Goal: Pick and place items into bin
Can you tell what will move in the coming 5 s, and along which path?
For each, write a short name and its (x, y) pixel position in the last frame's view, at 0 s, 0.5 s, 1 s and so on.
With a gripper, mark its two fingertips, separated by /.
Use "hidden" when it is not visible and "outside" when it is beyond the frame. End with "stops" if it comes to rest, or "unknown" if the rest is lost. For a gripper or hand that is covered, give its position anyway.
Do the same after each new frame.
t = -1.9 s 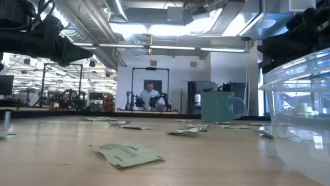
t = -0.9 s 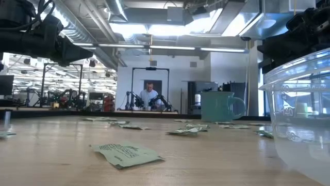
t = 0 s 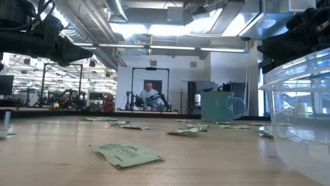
robot's right gripper: (263, 43)/(255, 49) (263, 43)/(255, 49) (263, 43)/(255, 49) (263, 43)/(255, 49) (263, 41)/(256, 49) (263, 41)/(256, 50) (263, 29)/(255, 39) (254, 38)/(246, 47) (308, 92)/(300, 95) outside outside

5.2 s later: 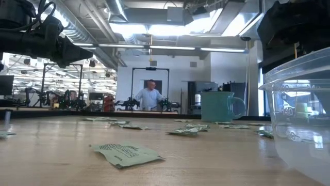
green sweetener packet: (303, 137) (303, 137) (303, 137) (294, 18) (294, 12) (317, 95) hidden hidden hidden hidden hidden
robot's right gripper: outside outside outside outside outside outside outside (318, 99)/(305, 97) (291, 112)/(284, 111) (290, 134)/(284, 132) (291, 134)/(281, 131)

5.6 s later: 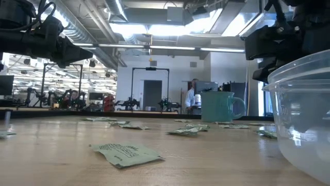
green sweetener packet: (271, 134) (272, 134) (272, 133) (272, 133) (273, 133) (273, 132) (282, 89) (294, 36) hidden hidden hidden
robot's left gripper: (92, 56)/(92, 55) (92, 56)/(92, 55) (89, 40)/(89, 40) (98, 39)/(97, 39) (139, 33)/(138, 32) (142, 22)/(141, 21) (134, 48)/(133, 47) (129, 43)/(127, 42) (126, 40)/(125, 39) (123, 33)/(121, 32) (130, 48)/(120, 44)
robot's right gripper: (292, 134)/(279, 130) (296, 144)/(286, 141) (294, 144)/(285, 141) (292, 144)/(283, 141) (293, 145)/(285, 142) (292, 145)/(286, 143) (289, 144)/(289, 143) (303, 71)/(302, 71) outside outside outside

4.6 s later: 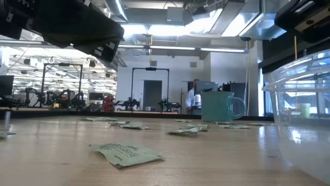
green sweetener packet: (127, 154) (127, 154) (127, 154) (130, 156) (133, 157) (192, 109) (265, 47) (299, 63) (308, 128) (312, 151) (312, 151)
robot's left gripper: (123, 34)/(121, 32) (130, 64)/(121, 61) (128, 118)/(117, 119) (125, 150)/(115, 154) (116, 163)/(116, 163) (172, 38)/(172, 38) (246, 16)/(246, 16) (294, 60)/(294, 60) (273, 45)/(274, 40) (107, 60)/(102, 58) outside
robot's right gripper: outside outside outside/(324, 32) outside/(322, 49) outside/(320, 49) (329, 41)/(311, 49) (328, 42)/(310, 50) (328, 45)/(310, 53) stops

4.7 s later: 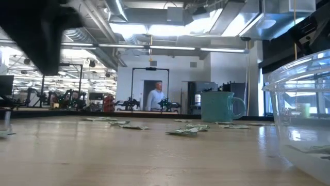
green sweetener packet: hidden hidden hidden hidden hidden hidden hidden hidden hidden (1, 135) (141, 39)
green sweetener packet: (3, 134) (3, 134) (3, 134) (3, 134) (3, 134) (3, 134) (3, 134) (3, 134) (3, 134) (18, 136) (22, 136)
robot's left gripper: (51, 75)/(45, 75) outside outside outside outside outside outside outside outside outside (162, 14)/(162, 14)

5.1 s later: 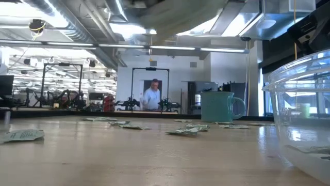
green sweetener packet: (312, 151) (312, 151) (312, 151) (314, 154) (317, 157) stops
green sweetener packet: (176, 15) hidden (318, 35) (319, 87) (321, 153) stops
green sweetener packet: (22, 136) (22, 136) (22, 136) (22, 136) (22, 136) (21, 136) (30, 129) (70, 101) hidden (316, 85) (321, 83)
robot's left gripper: outside outside outside outside (128, 60)/(126, 57) (42, 132)/(38, 133) (36, 143)/(36, 143) (134, 60)/(134, 60) outside outside (326, 44)/outside
robot's right gripper: (329, 46)/(310, 53) (329, 46)/(310, 52) (329, 50)/(310, 56) (329, 53)/(310, 59) (329, 56)/(311, 62) (329, 57)/(312, 63) (329, 57)/(312, 63) (329, 57)/(312, 63) (323, 58)/(306, 63) (315, 60)/(300, 65) (315, 60)/(300, 65)

